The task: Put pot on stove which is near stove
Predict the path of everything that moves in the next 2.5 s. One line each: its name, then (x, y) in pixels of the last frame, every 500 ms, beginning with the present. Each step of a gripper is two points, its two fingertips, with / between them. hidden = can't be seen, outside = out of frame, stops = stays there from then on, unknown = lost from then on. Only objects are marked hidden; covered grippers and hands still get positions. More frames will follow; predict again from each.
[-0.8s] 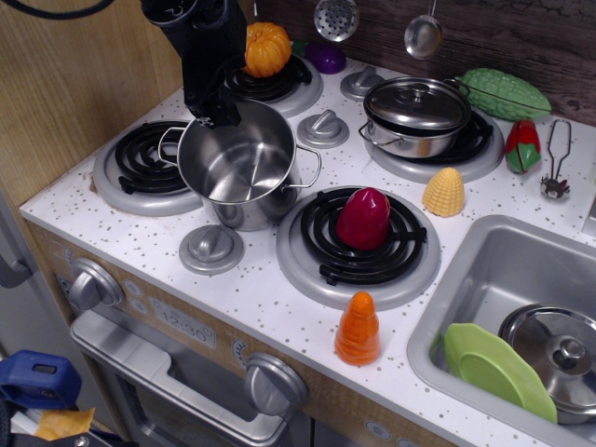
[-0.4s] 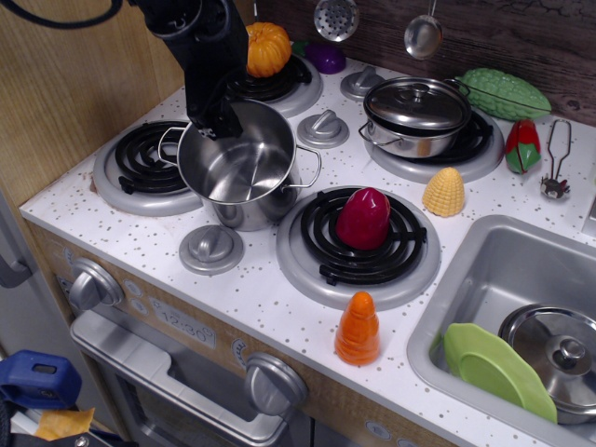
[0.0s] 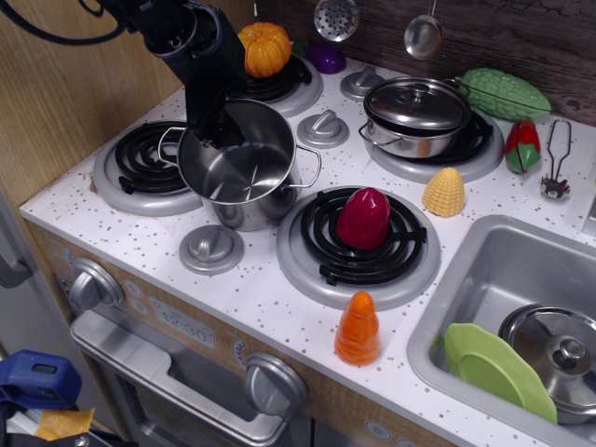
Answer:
open steel pot: (239, 164) (236, 163) (222, 151) (191, 126) (160, 104) (148, 112)
black robot gripper: (203, 143)/(233, 146) (204, 145)/(221, 151) (195, 133)/(205, 140) (171, 103)/(180, 110) (137, 83)/(146, 89) (123, 92)/(132, 99)

